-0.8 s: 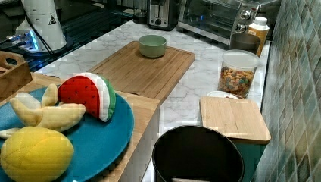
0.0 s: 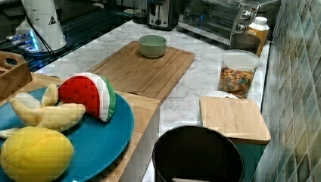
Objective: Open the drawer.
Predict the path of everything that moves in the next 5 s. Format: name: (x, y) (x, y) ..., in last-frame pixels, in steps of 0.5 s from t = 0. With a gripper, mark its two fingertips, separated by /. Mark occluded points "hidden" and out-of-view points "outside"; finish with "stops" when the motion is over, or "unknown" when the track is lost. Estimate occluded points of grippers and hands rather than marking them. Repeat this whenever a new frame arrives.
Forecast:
wooden drawer: (68, 123) (68, 123) (68, 123) (68, 123) (68, 123) (68, 123) (68, 123) (68, 123) (72, 117) (78, 110) (84, 103)
black robot gripper: outside outside outside (120, 54)/(133, 48) (111, 65)/(126, 60) (101, 75)/(119, 73) (96, 83)/(116, 83) (96, 88)/(117, 91) (100, 85)/(119, 87) (105, 80)/(122, 80) (111, 74)/(125, 74)

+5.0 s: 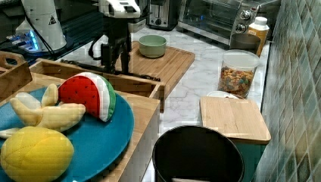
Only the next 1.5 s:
wooden drawer: (84, 103) (98, 87) (107, 77) (107, 77)
black robot gripper: (111, 74)/(125, 74) (121, 62)/(134, 62) (128, 55)/(140, 55) (127, 54)/(140, 55)

